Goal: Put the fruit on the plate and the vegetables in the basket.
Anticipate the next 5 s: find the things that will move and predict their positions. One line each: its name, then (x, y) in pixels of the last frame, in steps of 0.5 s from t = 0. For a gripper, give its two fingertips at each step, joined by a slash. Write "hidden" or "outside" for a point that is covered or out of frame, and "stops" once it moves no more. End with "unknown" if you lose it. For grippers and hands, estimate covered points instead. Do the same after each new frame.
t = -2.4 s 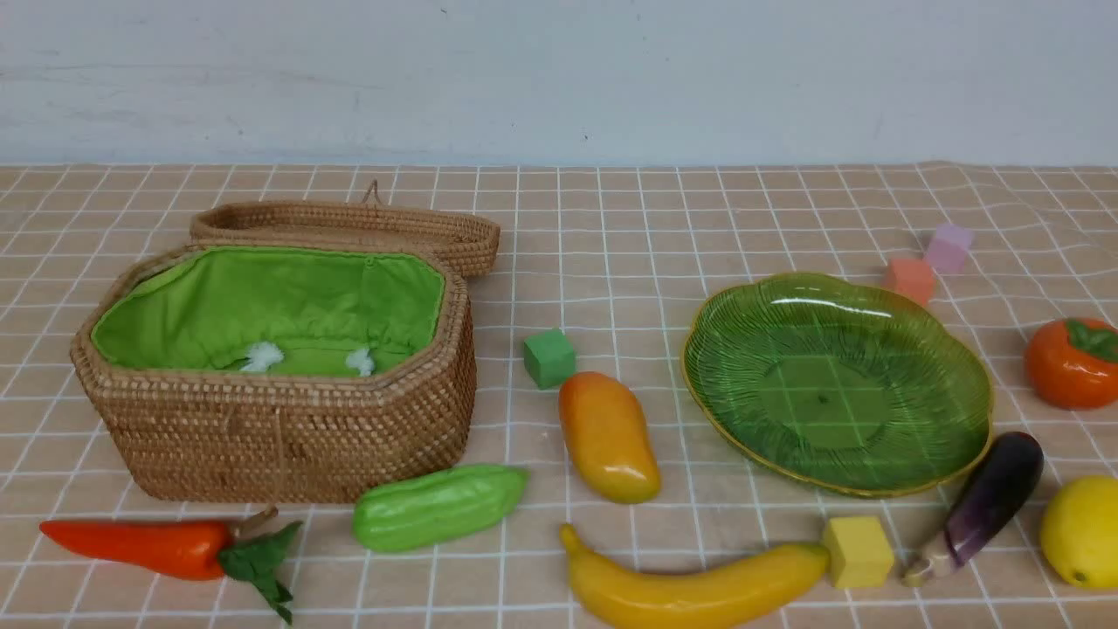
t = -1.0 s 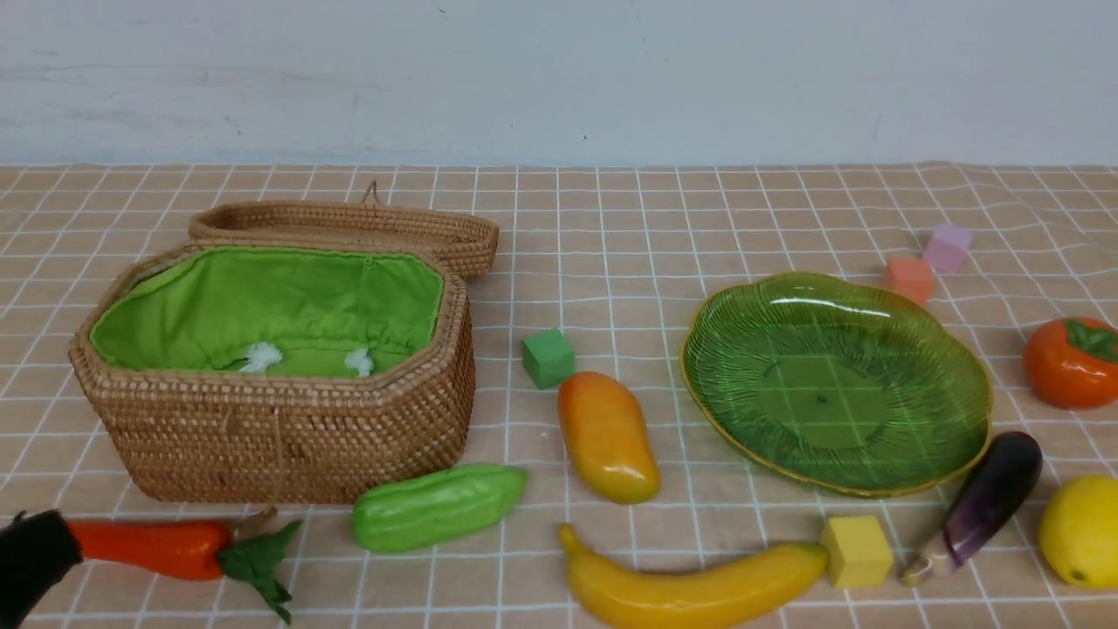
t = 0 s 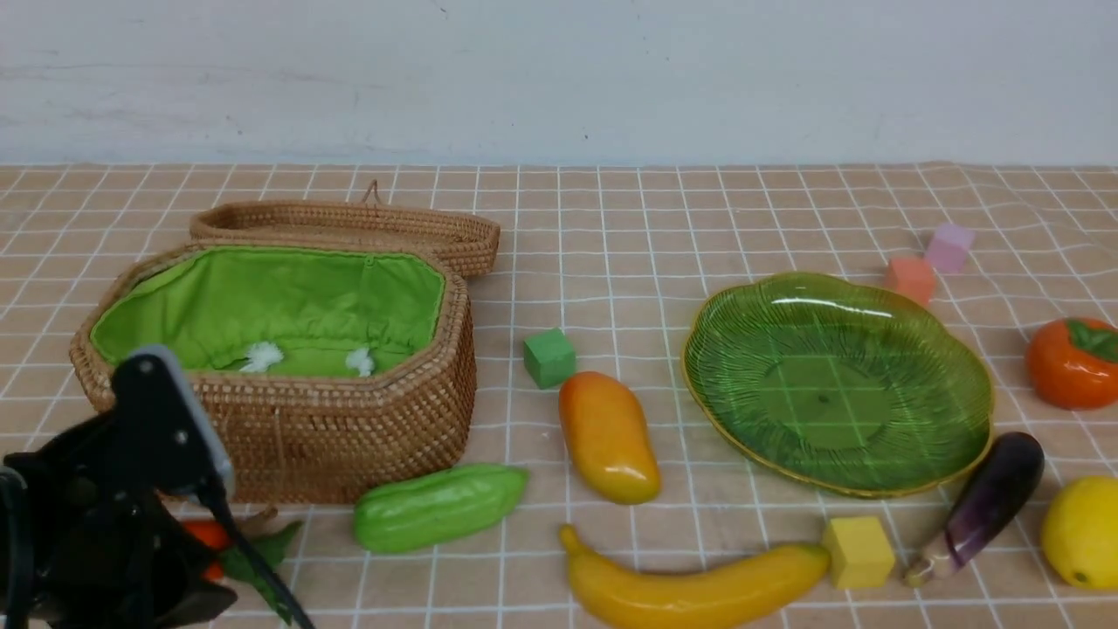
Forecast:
orange carrot with green leaves: (171, 550) (171, 555) (161, 570) (132, 533) (196, 225) (318, 367) hidden hidden hidden hidden hidden
green gourd: (438, 508) (438, 508) (438, 508) (438, 508) (438, 508) (438, 508) (438, 508) (438, 508) (438, 508) (393, 460) (318, 380)
robot's left gripper: (209, 570)/(224, 604) (176, 494)/(181, 588) (181, 536)/(173, 592) (110, 531)/(115, 591) (212, 211)/(239, 261) (257, 257)/(311, 320) (461, 522)/(464, 530) (532, 466)/(554, 546) (513, 449)/(532, 520) (492, 461)/(509, 528) (473, 502)/(483, 556)

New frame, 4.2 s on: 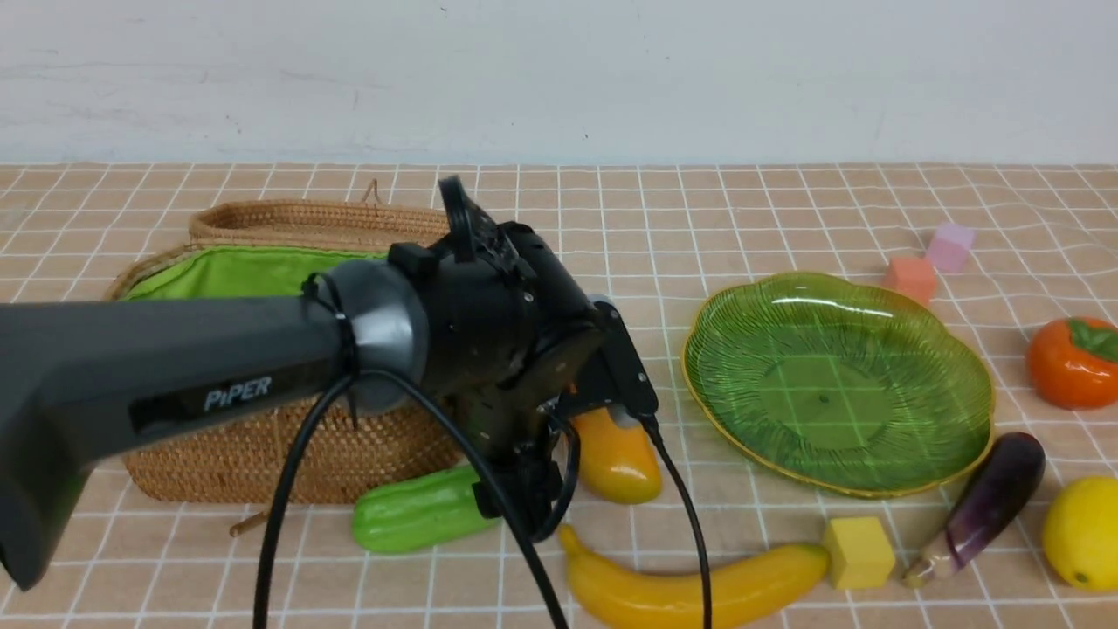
green gourd: (438, 508) (363, 428) (287, 347) (227, 283) hidden hidden hidden hidden hidden hidden hidden
yellow banana: (692, 589) (692, 589) (692, 589) (691, 589) (690, 589) (688, 589) (711, 561) (832, 424) (848, 415) stops
orange mango: (608, 437) (608, 437) (608, 437) (608, 437) hidden hidden hidden (608, 437) (608, 437) (605, 437) (611, 410)
robot's left gripper: (488, 434)/(509, 502) (487, 483)/(501, 545) (472, 403)/(483, 465) (301, 248)/(316, 302) (426, 297)/(461, 336) (673, 564)/outside (653, 580)/(664, 627) (865, 379)/(881, 420) (827, 358)/(892, 431) (617, 403)/(683, 428) (558, 441)/(625, 467)

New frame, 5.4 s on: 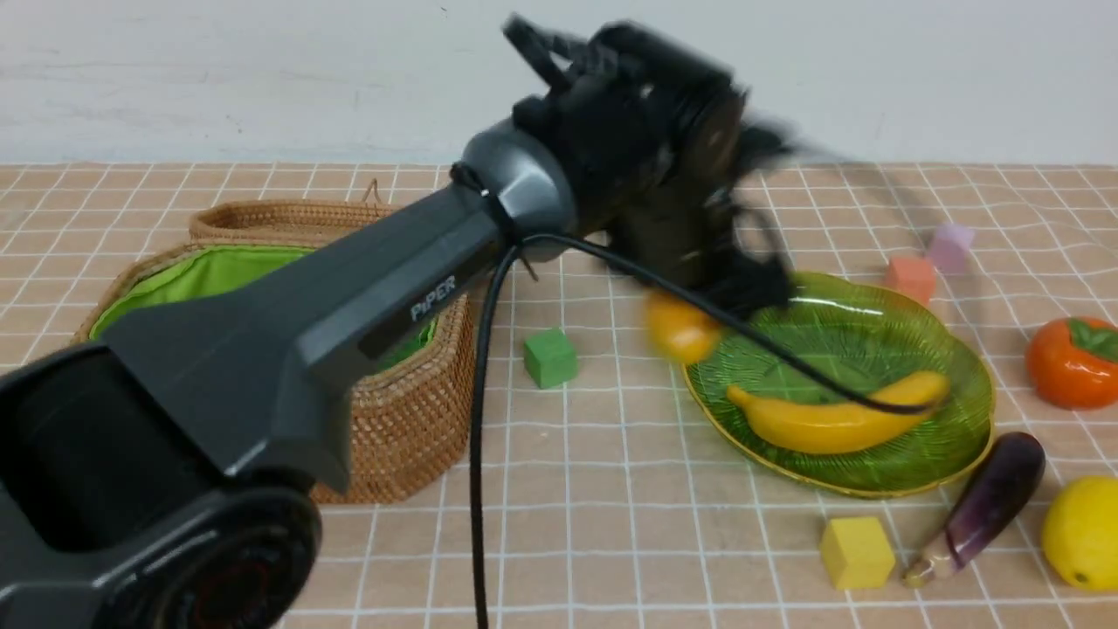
orange mango: (681, 304) (765, 355) (765, 342) (769, 342) (769, 342) (769, 342) (768, 342) (767, 342) (767, 342) (769, 347) (777, 364)
yellow lemon: (1088, 533) (1088, 533) (1088, 533) (1088, 533) (1088, 533) (1095, 477) (913, 345) (884, 353) (888, 352) (880, 346) (856, 333)
purple eggplant: (982, 505) (982, 505) (982, 505) (982, 505) (982, 505) (982, 505) (982, 505) (982, 505) (982, 505) (988, 511) (1015, 520)
robot's left gripper: (674, 290)/(745, 325) (765, 326)/(836, 373) (723, 246)/(750, 258) (569, 290)/(569, 290) (396, 466)/(396, 466) (359, 482)/(359, 482) (352, 445)/(352, 445) (345, 458)/(345, 458) (348, 463)/(348, 463) (351, 469)/(351, 469) (350, 479)/(352, 481)
robot's right gripper: outside outside outside (1110, 492)/outside (1028, 527)/outside (1031, 477)/outside (835, 323)/(902, 334) (893, 318)/(972, 329) (993, 477)/(1083, 528) (948, 498)/(1027, 542) (962, 523)/(1020, 549)

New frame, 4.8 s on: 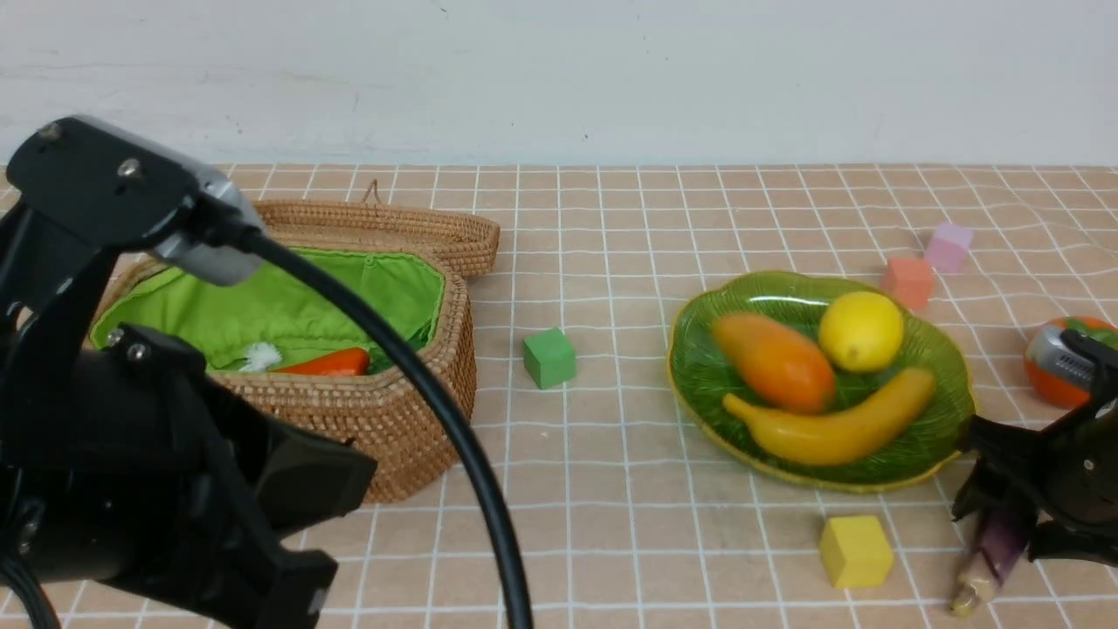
orange mango: (774, 362) (783, 369) (776, 372) (779, 370) (776, 372) (776, 372) (779, 371) (776, 370) (778, 370) (773, 384) (772, 388)
purple eggplant: (1006, 529) (1027, 507) (397, 182) (279, 355) stops
orange persimmon: (1074, 363) (1074, 363) (1074, 363) hidden (1074, 363) (1074, 363) (1061, 353) (1036, 297) (849, 275) (784, 310) (780, 321)
robot's left gripper: (353, 478)/(355, 479) (216, 409)/(219, 411) outside (11, 418)/(14, 419) (193, 439)/(195, 441) (189, 428)/(192, 431) (191, 423)/(195, 425) (198, 402)/(202, 405) (197, 400)/(200, 403) (185, 404)/(189, 407) (99, 445)/(99, 445)
robot's right gripper: (951, 513)/(1024, 550) (976, 505)/(1031, 522) (392, 217)/(430, 195) (341, 235)/(401, 185) (950, 163)/(963, 162) (1097, 325)/outside (1049, 333)/(1106, 388) (1037, 297)/(1088, 331) (799, 257)/(851, 259) (778, 266)/(843, 252) (972, 339)/(973, 339)

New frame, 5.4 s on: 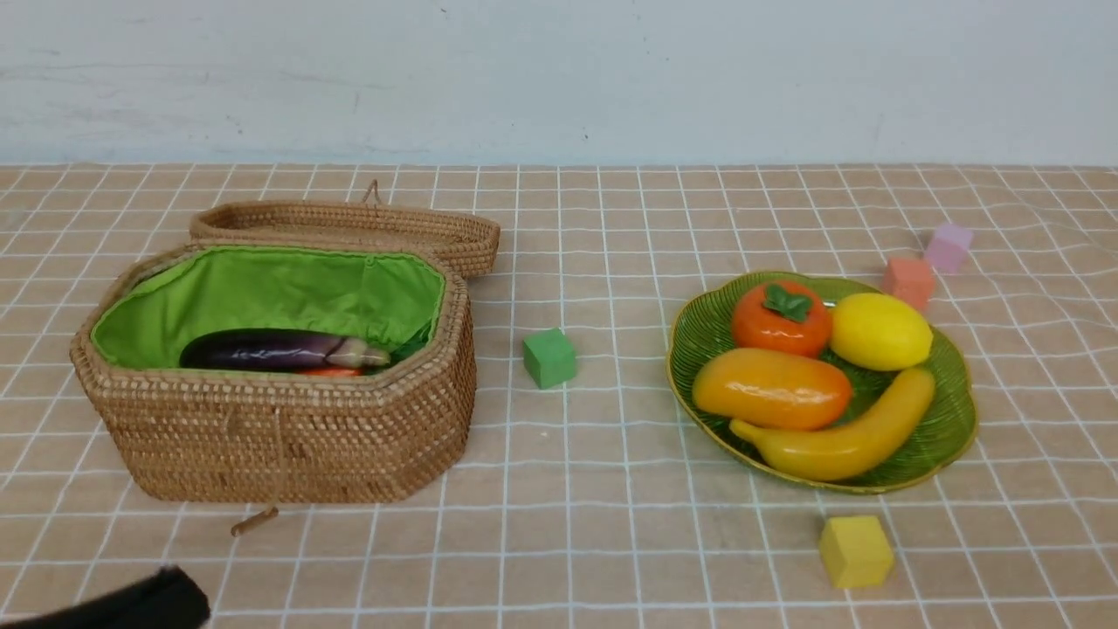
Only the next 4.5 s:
robot's left gripper: (189, 591)/(189, 591) outside outside outside outside outside outside outside stops

